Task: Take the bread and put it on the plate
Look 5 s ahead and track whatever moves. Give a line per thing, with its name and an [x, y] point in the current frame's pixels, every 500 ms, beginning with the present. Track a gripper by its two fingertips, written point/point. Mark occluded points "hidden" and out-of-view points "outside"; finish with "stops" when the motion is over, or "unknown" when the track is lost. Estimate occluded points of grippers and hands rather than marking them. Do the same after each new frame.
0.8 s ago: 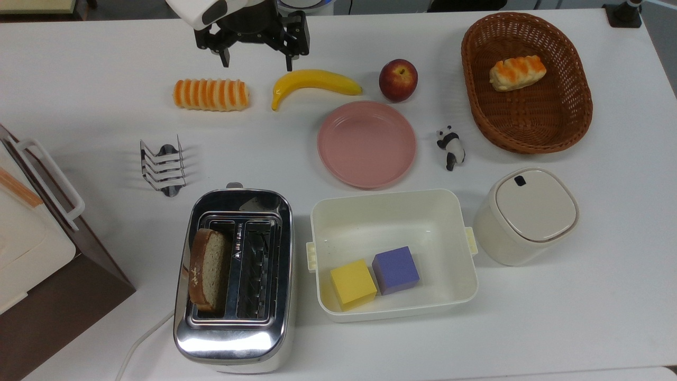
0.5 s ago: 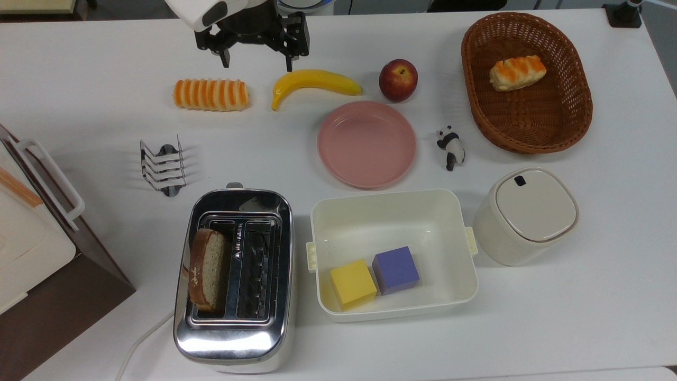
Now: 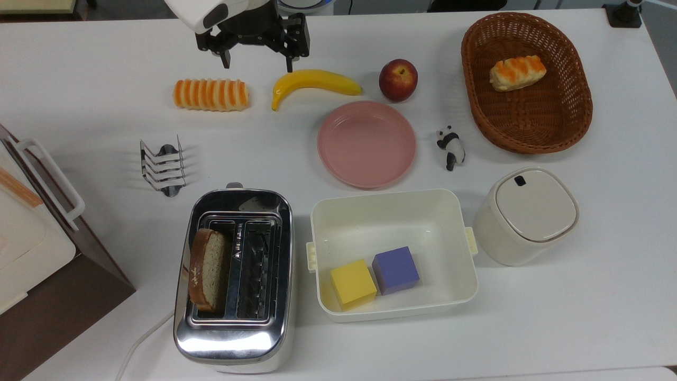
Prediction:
slice of brown bread: [210, 269] [210, 269] [210, 269] [210, 269] [210, 269] [211, 269] [209, 267] [229, 237] [298, 155] [337, 116] [355, 127]
gripper: [230, 64]/[287, 68] [231, 78]/[288, 81] [231, 100]/[290, 102] [211, 149]/[274, 154] [191, 218]/[250, 228] [195, 246]/[241, 255] [205, 253]/[214, 255] [217, 213]/[226, 215] [292, 127]/[302, 128] [335, 92]/[343, 91] [353, 117]/[359, 116]

